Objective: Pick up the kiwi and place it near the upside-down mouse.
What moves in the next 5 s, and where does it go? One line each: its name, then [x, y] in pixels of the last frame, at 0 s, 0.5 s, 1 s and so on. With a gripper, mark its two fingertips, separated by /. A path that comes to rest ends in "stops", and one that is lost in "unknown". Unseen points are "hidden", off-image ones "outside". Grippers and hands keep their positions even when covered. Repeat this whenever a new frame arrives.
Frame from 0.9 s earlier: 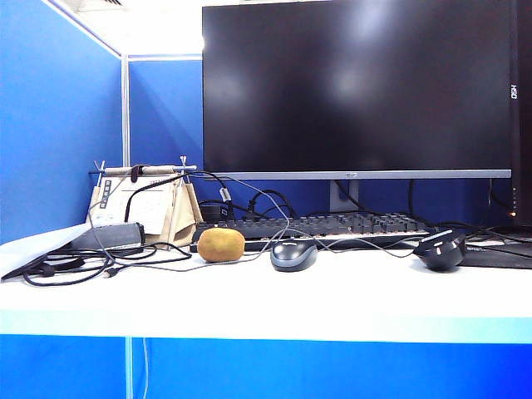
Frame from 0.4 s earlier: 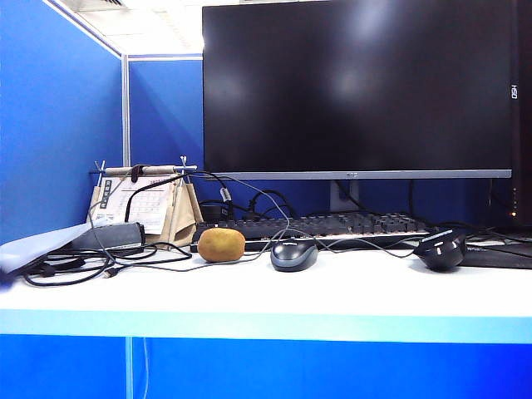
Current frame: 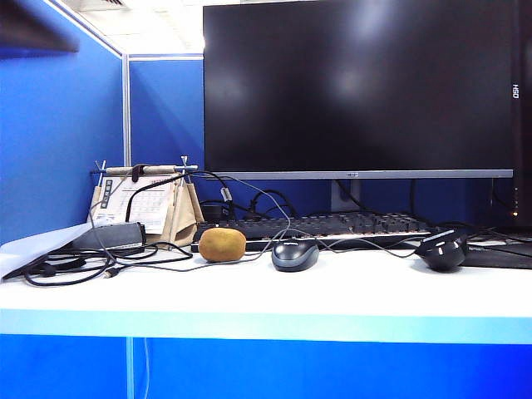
brown kiwi: [220, 245] [220, 245] [220, 245] [220, 245] [220, 245] [220, 245] [220, 245] [215, 245] [212, 246] [223, 245] [269, 223]
robot's left gripper: [88, 55]/[90, 54] [156, 122]/[208, 102] [143, 65]/[170, 64] [176, 179]/[190, 194] [200, 182]/[202, 209] [232, 217]/[240, 236] [231, 214]/[238, 239] [232, 240]/[243, 264] [216, 245]/[230, 269] [228, 246]/[237, 260] [240, 232]/[254, 243]
robot's right gripper: outside [523, 28]/outside [508, 85]/outside [501, 93]/outside [487, 166]/outside [481, 98]/outside [481, 98]/outside [480, 105]/outside [481, 106]/outside [482, 118]/outside [484, 97]/outside

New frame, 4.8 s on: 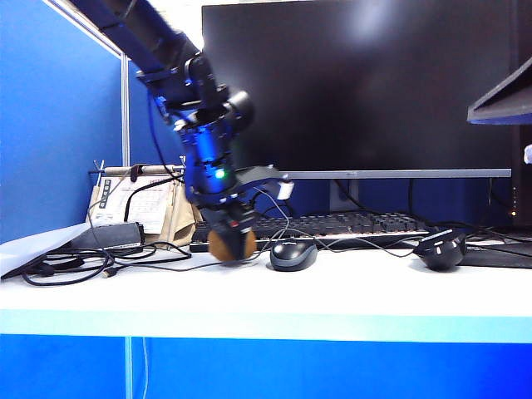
brown kiwi: [232, 244] [354, 175] [412, 184] [441, 222] [460, 241] [469, 254] [469, 263] stops
robot's left gripper: [237, 245]/[247, 259] [334, 171]/[356, 171] [417, 199]/[446, 199] [458, 229]/[490, 229] [466, 261]/[499, 263] [473, 251]/[512, 254] [438, 254]/[498, 264] [308, 97]/[332, 91] [224, 74]/[235, 69] [51, 113]/[67, 110] outside/[4, 220]
robot's right gripper: [483, 109]/outside [516, 77]/outside outside outside outside outside outside outside outside outside outside

